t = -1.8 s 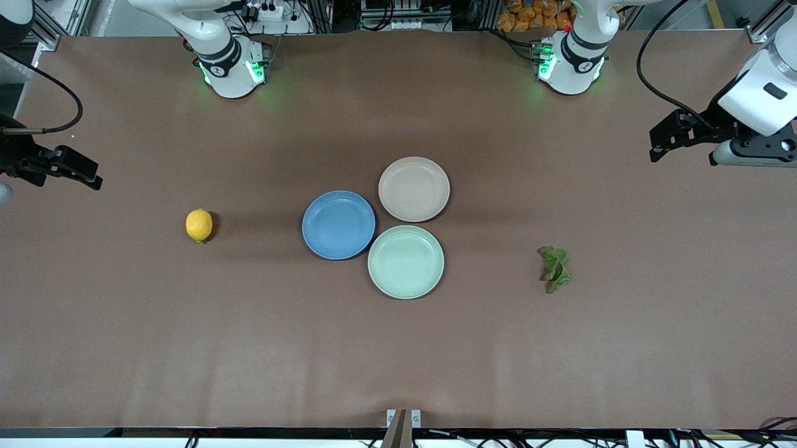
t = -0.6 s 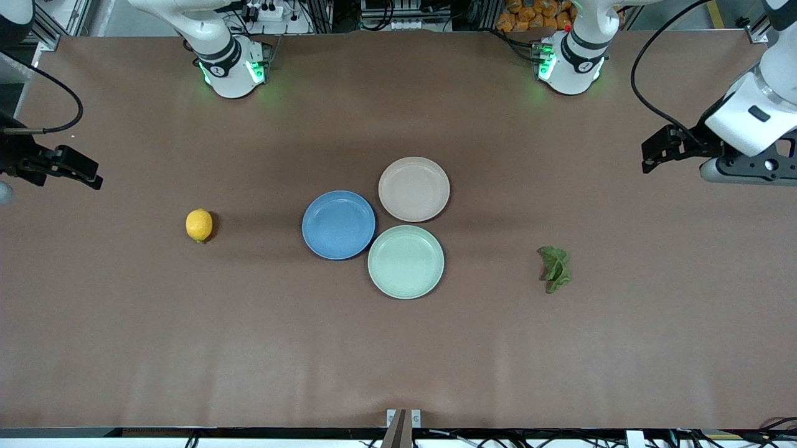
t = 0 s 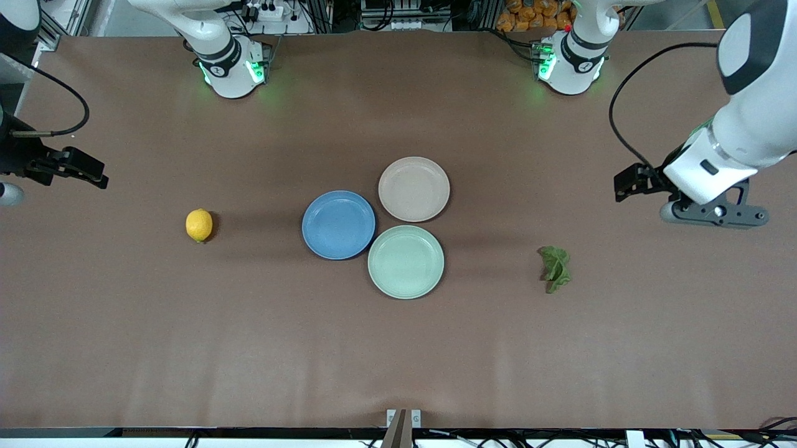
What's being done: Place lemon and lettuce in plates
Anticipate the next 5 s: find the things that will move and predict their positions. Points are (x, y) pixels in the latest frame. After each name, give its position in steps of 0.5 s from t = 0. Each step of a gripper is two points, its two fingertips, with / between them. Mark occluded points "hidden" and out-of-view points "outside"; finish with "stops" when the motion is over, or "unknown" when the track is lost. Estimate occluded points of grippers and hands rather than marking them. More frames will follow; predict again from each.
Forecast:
green lettuce leaf: (554, 268) (554, 268) (554, 268) (554, 268) (554, 268) (554, 268) (554, 268) (551, 268) (538, 260) (506, 241) hidden
robot's left gripper: (619, 199)/(667, 203) (587, 235)/(630, 240) (567, 256)/(605, 261) (550, 259)/(584, 265) (543, 264)/(576, 270) (541, 263)/(574, 269) (545, 264)/(567, 268) (553, 267)/(555, 267) (544, 259)/(545, 259) (512, 234)/(513, 235) (466, 210)/(467, 210)
robot's right gripper: (54, 181)/(105, 184) (67, 190)/(116, 192) (96, 208)/(141, 210) (122, 219)/(164, 220) (142, 226)/(180, 225) (154, 227)/(190, 227) (169, 231)/(202, 231) (175, 231)/(207, 231) (180, 231)/(210, 232) (187, 232)/(213, 233) (193, 234)/(212, 234)

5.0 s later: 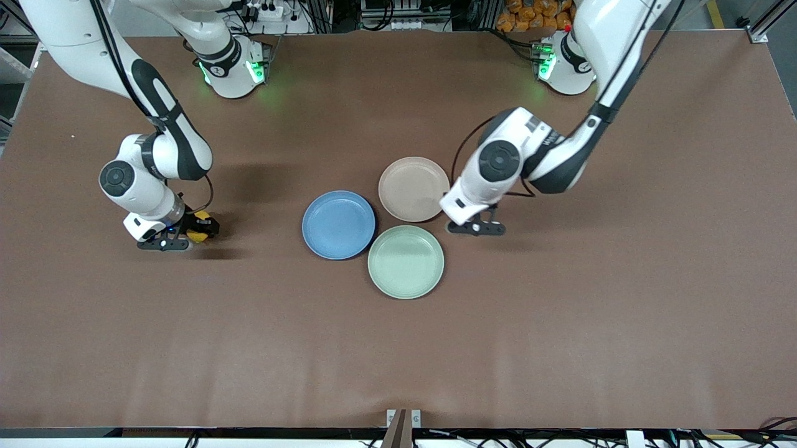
yellow lemon: (199, 225) (215, 230) (240, 232) (276, 224) (307, 223) (317, 226) (323, 230) stops
robot's left gripper: (463, 208)/(464, 208) (425, 185)/(427, 185) (414, 183)/(424, 182) (406, 189)/(437, 188) (431, 225)/(465, 220) (470, 249)/(505, 245) (502, 262)/(538, 260) (534, 272)/(569, 269) (548, 275)/(584, 273) (558, 273)/(597, 272) (580, 255)/(623, 253)
robot's right gripper: (193, 234)/(211, 234) (197, 238)/(217, 238) (233, 241)/(253, 241) (270, 233)/(290, 233) (300, 229)/(319, 230) (314, 234)/(334, 235) (317, 236)/(338, 238) (311, 238)/(343, 241) (295, 237)/(328, 243) (240, 215)/(277, 221) (170, 212)/(212, 216)

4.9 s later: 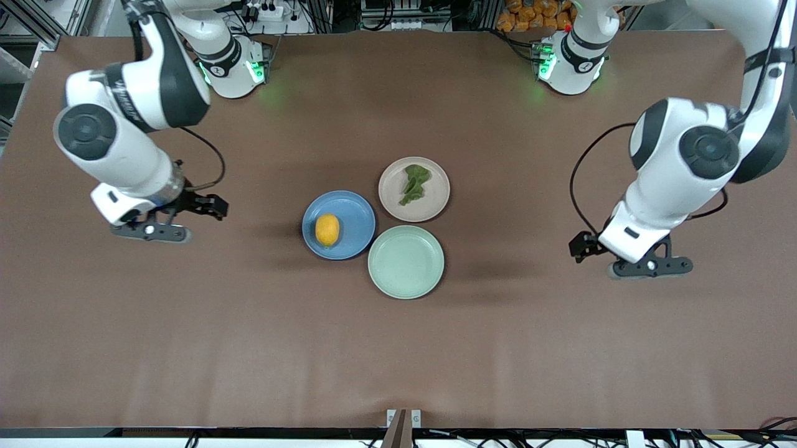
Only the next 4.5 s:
robot's left gripper: (578, 261)/(620, 258) (610, 207)/(658, 208) (647, 192)/(698, 190) (653, 184)/(705, 182) (655, 175)/(708, 173) (654, 174)/(707, 172) (654, 174)/(706, 172) (652, 173)/(704, 172) stops
robot's right gripper: (179, 212)/(221, 216) (117, 208)/(161, 213) (79, 205)/(127, 208) (39, 200)/(94, 203) (30, 183)/(86, 184) (43, 176)/(97, 177) (52, 171)/(103, 171) stops

